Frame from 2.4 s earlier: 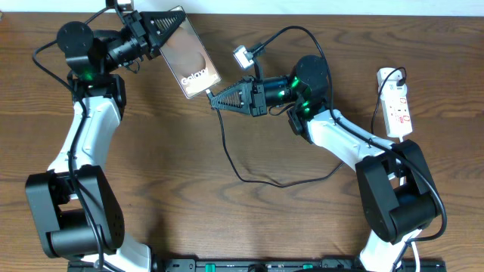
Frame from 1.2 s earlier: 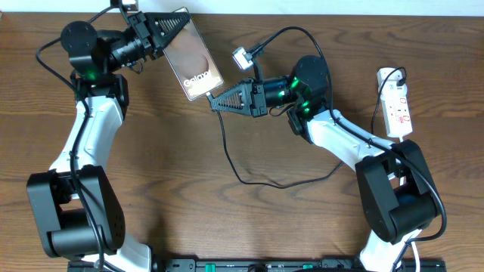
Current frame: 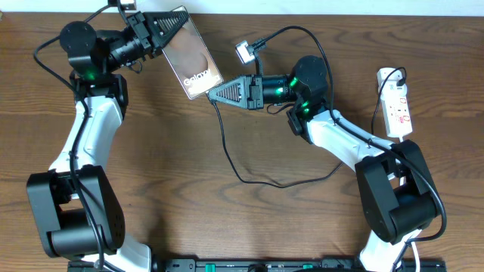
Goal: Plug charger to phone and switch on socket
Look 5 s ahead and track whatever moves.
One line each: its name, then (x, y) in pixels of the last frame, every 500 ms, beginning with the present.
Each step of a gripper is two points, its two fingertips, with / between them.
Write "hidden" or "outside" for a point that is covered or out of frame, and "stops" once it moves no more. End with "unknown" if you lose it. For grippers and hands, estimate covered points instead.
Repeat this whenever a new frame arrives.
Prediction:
Galaxy smartphone: (187, 53) (186, 52) (186, 52) (184, 54) (177, 55) (181, 55) (184, 54) (184, 55) (184, 55) (185, 57) (189, 59)
robot's left gripper: (187, 17)/(187, 16) (186, 16)/(186, 15) (185, 14)/(185, 14) (193, 22)/(193, 22) (171, 18)/(171, 17) (173, 16)/(173, 16) (182, 17)/(182, 17) (182, 17)/(182, 17) (183, 19)/(183, 18) (188, 21)/(188, 20) (189, 21)/(189, 21)
robot's right gripper: (211, 94)/(211, 94) (211, 92)/(211, 92) (211, 90)/(211, 90) (212, 84)/(212, 82) (207, 96)/(207, 92) (203, 101)/(203, 100) (203, 102)/(203, 101) (203, 102)/(203, 102) stops

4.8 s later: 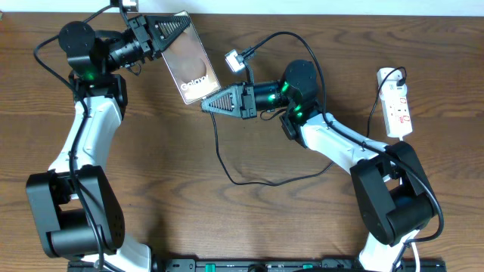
Galaxy smartphone: (187, 57) (191, 62) (174, 60) (162, 64) (151, 67) (161, 101) (176, 143) (177, 156) (175, 164) stops
black charging cable: (306, 177) (306, 177) (302, 175) (298, 172) (294, 168) (305, 183) (319, 202) (326, 201) stops
robot's left gripper: (189, 21)/(189, 21) (196, 26)/(196, 26) (171, 24)/(171, 24) (145, 25)/(144, 25) (144, 27)/(144, 27) (159, 73)/(160, 72) (174, 120)/(174, 119) (172, 133)/(173, 132) (170, 142)/(171, 141) (167, 143)/(168, 142) (165, 145)/(173, 139)
robot's right gripper: (204, 105)/(204, 105) (206, 105)/(205, 99) (208, 106)/(207, 99) (221, 99)/(227, 102) (243, 112)/(262, 121) (255, 105)/(283, 107) (254, 106)/(283, 108) (249, 109)/(278, 110) (247, 110)/(276, 111) stops

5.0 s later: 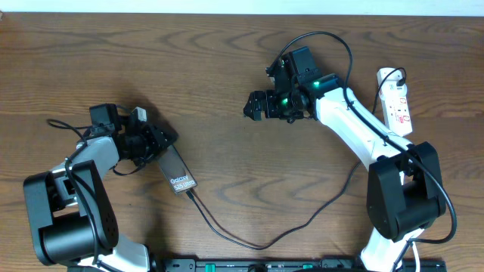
robot's left gripper: (165, 145)/(173, 139) (163, 148)/(176, 137) (160, 150)/(175, 137) (156, 152)/(173, 138) (154, 152)/(171, 137) (150, 152)/(167, 136) (149, 153)/(166, 135) (148, 154)/(165, 136) (148, 155)/(164, 137) (148, 159)/(165, 141) (148, 161)/(165, 142)

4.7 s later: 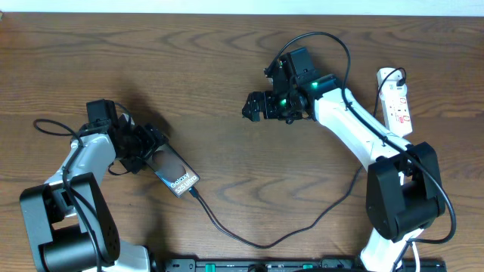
robot's left gripper: (148, 159)/(165, 141) (148, 161)/(165, 142) (148, 163)/(166, 145) (149, 165)/(166, 146) (142, 165)/(163, 145) (140, 137)/(166, 126) (159, 126)/(193, 129) (151, 125)/(188, 128) stops
robot's right gripper: (244, 112)/(273, 112) (244, 112)/(273, 112) (244, 112)/(273, 112) (244, 112)/(273, 112) (244, 113)/(273, 112) (244, 112)/(273, 112) (246, 117)/(276, 117) (304, 49)/(340, 51) (416, 49)/(454, 65) (402, 80)/(433, 94) (387, 90)/(412, 101)

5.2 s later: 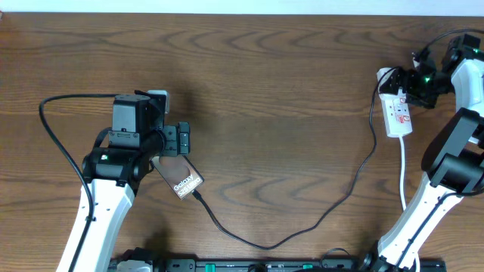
robot's left gripper: (151, 127)/(188, 130) (151, 127)/(188, 130) (151, 127)/(188, 130) (151, 127)/(188, 130) (151, 127)/(188, 130) (151, 127)/(188, 130) (151, 127)/(188, 130) (151, 127)/(188, 130) (142, 130)/(181, 134) (134, 137)/(175, 144) (133, 145)/(174, 152)
robot's right gripper: (381, 89)/(405, 99) (380, 87)/(403, 98) (378, 88)/(402, 99) (377, 89)/(400, 99) (377, 100)/(405, 114) (428, 92)/(466, 111) (442, 76)/(482, 98) stops

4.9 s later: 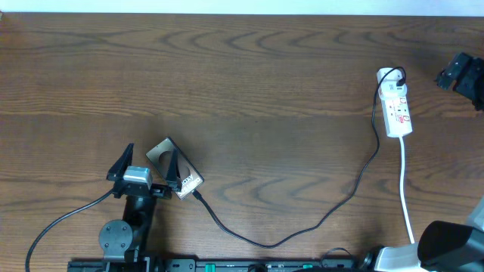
robot's right gripper: (441, 76)/(482, 98) (441, 76)/(482, 98) (441, 76)/(482, 98) (441, 76)/(482, 98) (441, 76)/(482, 98) (457, 84)/(478, 95) (454, 57)/outside (383, 80)/(428, 86) (365, 137)/(412, 137) (355, 154)/(398, 154) (355, 154)/(398, 154)

